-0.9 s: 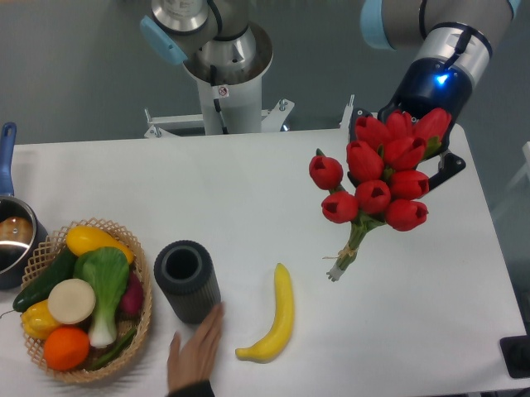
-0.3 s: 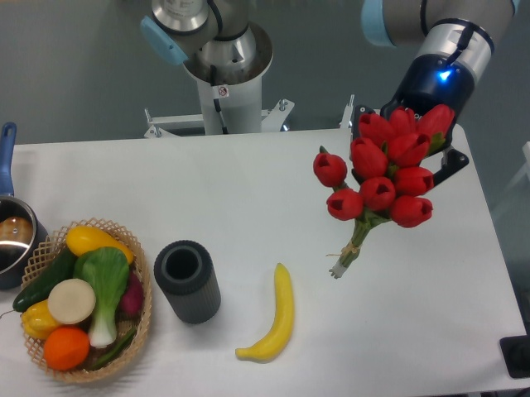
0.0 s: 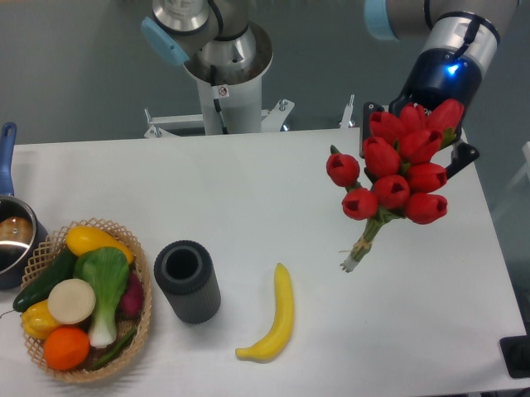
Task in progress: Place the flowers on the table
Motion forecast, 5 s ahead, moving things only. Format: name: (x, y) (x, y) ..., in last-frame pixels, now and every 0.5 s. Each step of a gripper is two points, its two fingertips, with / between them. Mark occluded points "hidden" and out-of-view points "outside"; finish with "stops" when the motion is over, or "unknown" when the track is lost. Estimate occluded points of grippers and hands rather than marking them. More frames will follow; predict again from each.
bouquet of red tulips: (395, 170) (410, 175) (427, 181) (423, 206) (405, 225) (384, 242) (377, 251) stops
gripper: (400, 211)/(372, 198) (418, 210)/(389, 201) (444, 192)/(419, 192) (438, 192)/(420, 194) (419, 216)/(402, 217) (398, 235)/(382, 235) (395, 246)/(365, 245) (408, 238)/(363, 236) (444, 209)/(397, 200) (468, 185)/(416, 174) (460, 184)/(415, 160)

